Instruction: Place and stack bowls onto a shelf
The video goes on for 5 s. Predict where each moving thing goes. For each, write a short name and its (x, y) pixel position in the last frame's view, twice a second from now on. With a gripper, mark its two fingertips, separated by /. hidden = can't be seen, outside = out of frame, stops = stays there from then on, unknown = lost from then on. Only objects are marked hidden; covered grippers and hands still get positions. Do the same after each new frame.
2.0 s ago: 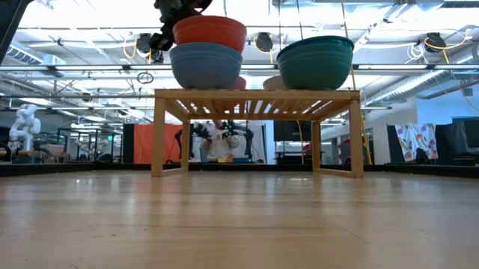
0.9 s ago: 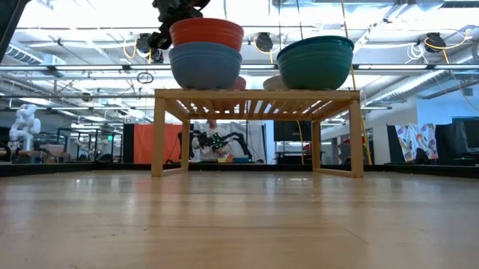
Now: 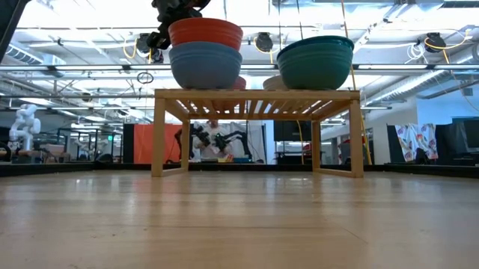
orange bowl: (206, 40) (204, 50) (204, 59) (208, 49) (209, 42) (207, 46) (207, 51) (207, 55) (207, 57) stops

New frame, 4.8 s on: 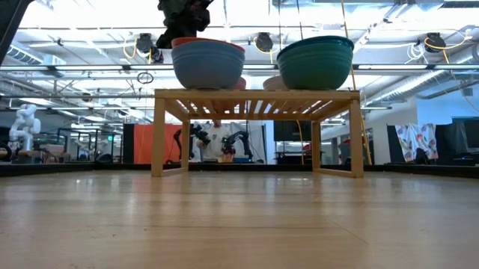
robot's left gripper: (194, 50)/(197, 45) (194, 36)/(197, 31) (203, 30)/(205, 25) (202, 30)/(203, 27) (200, 30)/(200, 30) (198, 36)/(198, 36) (198, 41)/(198, 41) (199, 42)/(199, 42) (198, 50)/(198, 49) outside outside

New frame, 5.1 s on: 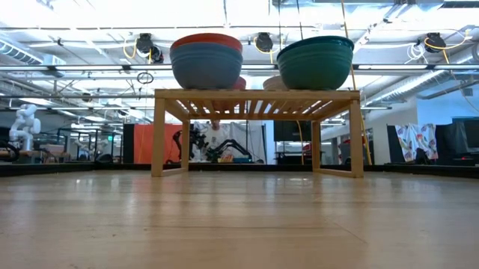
robot's left gripper: outside outside outside outside outside outside outside outside outside outside (118, 2)/(117, 1)
robot's right gripper: outside outside outside outside outside outside outside outside outside outside (362, 25)/(362, 25)

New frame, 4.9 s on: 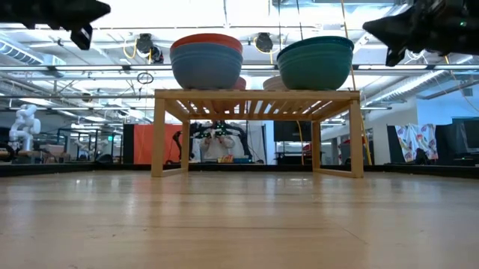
robot's left gripper: outside (124, 31)/(124, 30) (125, 61)/(124, 60) (124, 69)/(123, 68) stops
robot's right gripper: (365, 20)/(365, 20) (355, 34)/(355, 34) (354, 35)/(354, 35) (348, 48)/(348, 48) (351, 56)/(351, 56) (351, 68)/(351, 68) (351, 70)/(351, 70) (353, 64)/(353, 64) (368, 29)/(368, 29) stops

